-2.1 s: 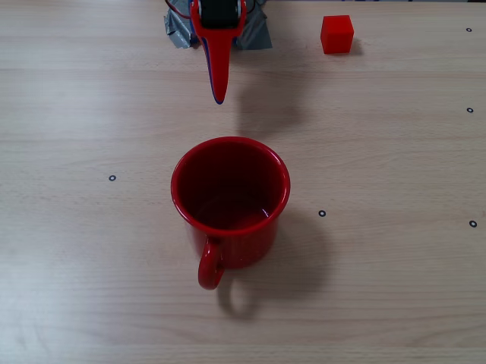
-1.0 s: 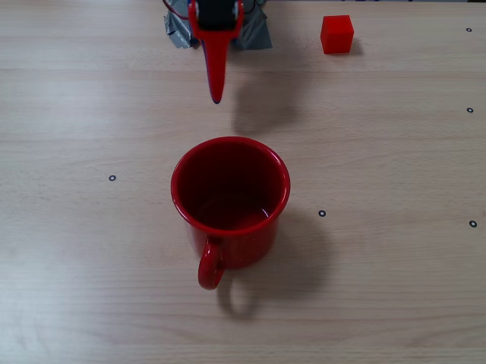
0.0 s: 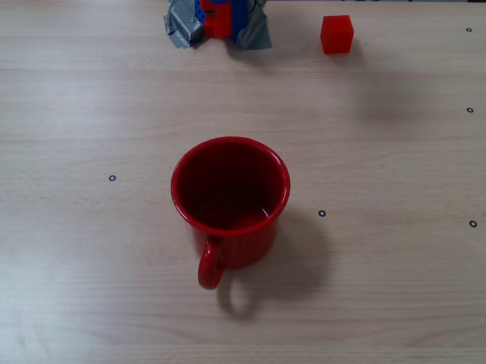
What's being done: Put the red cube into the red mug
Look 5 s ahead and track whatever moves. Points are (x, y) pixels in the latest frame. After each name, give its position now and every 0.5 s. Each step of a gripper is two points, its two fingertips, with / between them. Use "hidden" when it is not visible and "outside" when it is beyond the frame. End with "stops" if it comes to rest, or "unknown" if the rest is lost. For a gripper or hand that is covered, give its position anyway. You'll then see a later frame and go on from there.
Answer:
red and blue gripper: outside outside outside (328, 13)/(325, 12) (340, 21)/(334, 15) (353, 49)/(332, 14) (346, 49)/(322, 7) (354, 46)/(328, 9) (361, 44)/(334, 11) (351, 49)/(334, 17) (345, 56)/(333, 28)

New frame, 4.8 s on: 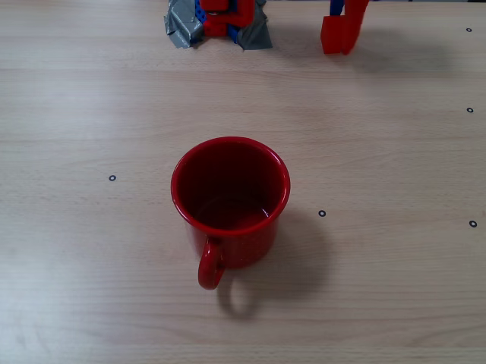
red cube: (337, 34) (337, 49) (336, 63) (333, 78) (291, 97) (249, 116) (235, 135) (232, 187) (217, 221) (213, 222) (213, 222)
red and blue gripper: (345, 52)/(334, 21) (343, 62)/(332, 37) (341, 72)/(331, 53) (336, 83)/(326, 69) (290, 103)/(289, 89) (244, 122)/(251, 109) (230, 141)/(238, 124) (231, 157)/(235, 136) (230, 159)/(234, 139) (215, 140)/(219, 133) (187, 87)/(189, 92)

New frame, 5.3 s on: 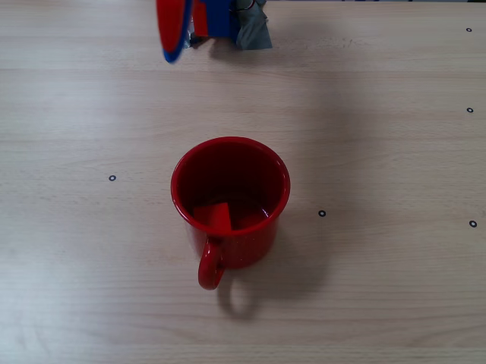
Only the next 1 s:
red and blue gripper: (170, 51)/(171, 61) (190, 81)/(190, 87) (206, 95)/(206, 99)

